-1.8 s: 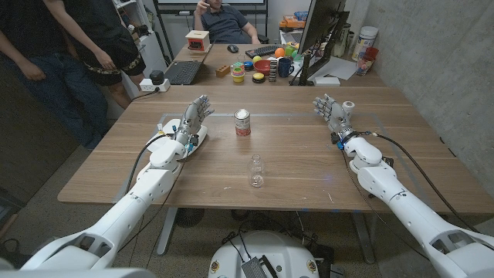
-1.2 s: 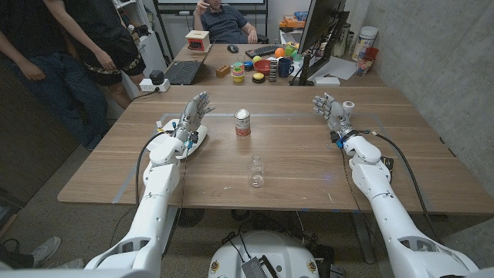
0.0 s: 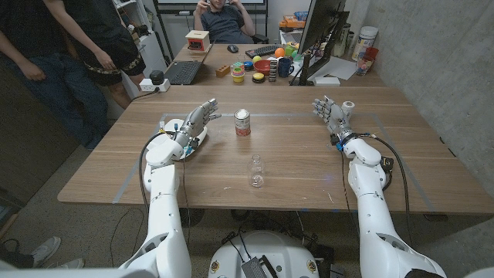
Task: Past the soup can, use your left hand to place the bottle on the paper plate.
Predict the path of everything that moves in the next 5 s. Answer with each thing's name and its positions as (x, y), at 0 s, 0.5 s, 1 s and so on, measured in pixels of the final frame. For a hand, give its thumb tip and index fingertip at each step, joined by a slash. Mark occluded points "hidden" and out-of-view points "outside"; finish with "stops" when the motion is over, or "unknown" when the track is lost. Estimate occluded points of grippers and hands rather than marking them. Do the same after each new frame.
left robot hand: (221, 115)/(215, 100) (224, 118)/(220, 100) (228, 120)/(225, 102) (232, 124)/(228, 105) (236, 130)/(235, 109) (240, 139)/(242, 114) (244, 147)/(250, 119) (248, 156)/(256, 125) (250, 166)/(261, 133) (252, 172)/(262, 138) (254, 174)/(262, 142)

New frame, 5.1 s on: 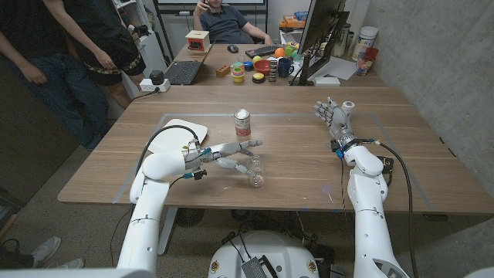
clear plastic bottle: (256, 171) (257, 169) (257, 168) (256, 167) (255, 163) (252, 159) (245, 155) (238, 150) (230, 143) (223, 137) (214, 133)
left robot hand: (255, 175)/(262, 143) (257, 177)/(265, 144) (255, 174)/(264, 142) (253, 172)/(264, 145) (253, 170)/(264, 149) (252, 168)/(261, 147) (246, 163)/(253, 142) (240, 158)/(244, 136) (233, 151)/(234, 129) (226, 145)/(225, 122) (218, 141)/(213, 119)
right robot hand: (329, 97)/(318, 102) (329, 97)/(318, 102) (328, 97)/(318, 102) (328, 97)/(318, 102) (328, 97)/(317, 102) (327, 97)/(317, 102) (326, 97)/(316, 102) (325, 97)/(313, 101) (322, 96)/(311, 101) (319, 95)/(308, 100) (318, 93)/(307, 99)

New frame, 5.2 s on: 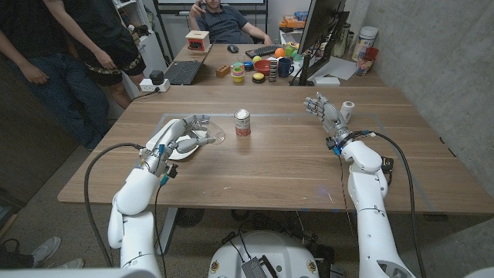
clear plastic bottle: (211, 131) (200, 128) (190, 127) (181, 126) (175, 127) stops
left robot hand: (215, 140)/(209, 118) (208, 136)/(198, 115) (198, 134)/(188, 115) (189, 133)/(177, 115) (185, 133)/(172, 118) (182, 133)/(168, 120) (179, 135)/(166, 122) (181, 135)/(168, 124) stops
right robot hand: (318, 93)/(306, 98) (319, 91)/(308, 97) (323, 90)/(311, 95) (328, 88)/(315, 93) (335, 86)/(319, 89) stops

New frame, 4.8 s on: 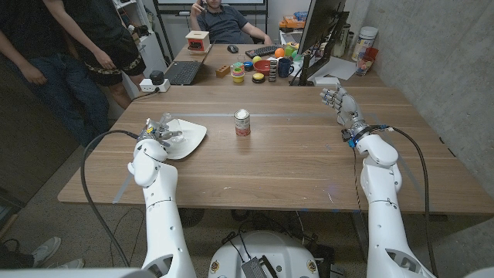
left robot hand: (181, 133)/(168, 127) (186, 132)/(168, 127) (189, 129)/(168, 126) (189, 124)/(169, 120) (188, 119)/(169, 115) (187, 112)/(162, 110) (186, 106)/(159, 105) (186, 100)/(157, 98) (184, 93)/(157, 90) (184, 87)/(157, 85) (183, 82)/(157, 79)

